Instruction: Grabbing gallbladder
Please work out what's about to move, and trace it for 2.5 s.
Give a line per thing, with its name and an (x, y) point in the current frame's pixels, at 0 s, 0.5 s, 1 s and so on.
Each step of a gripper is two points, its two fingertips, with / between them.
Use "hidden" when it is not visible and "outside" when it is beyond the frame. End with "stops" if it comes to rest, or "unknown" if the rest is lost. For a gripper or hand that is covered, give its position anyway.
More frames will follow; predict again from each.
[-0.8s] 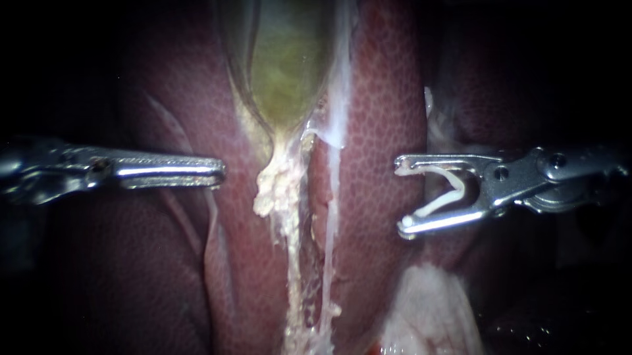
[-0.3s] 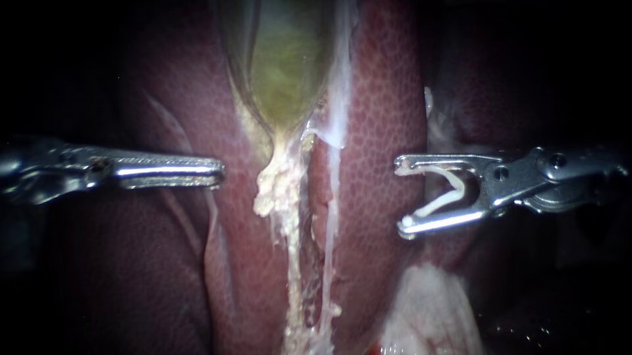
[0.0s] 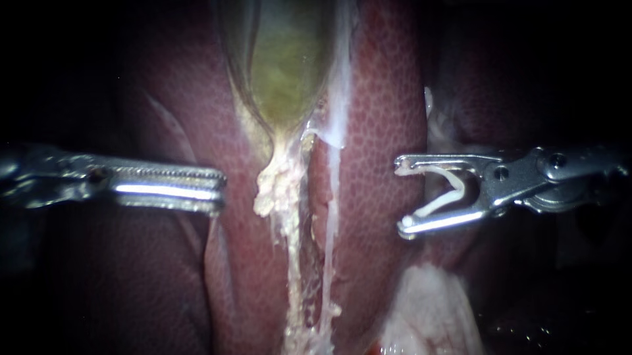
left gripper: (224, 179)/(221, 207) (245, 161)/(243, 216) (268, 166)/(268, 202) (291, 172)/(292, 187) (268, 169)/(270, 181) (250, 167)/(252, 177)

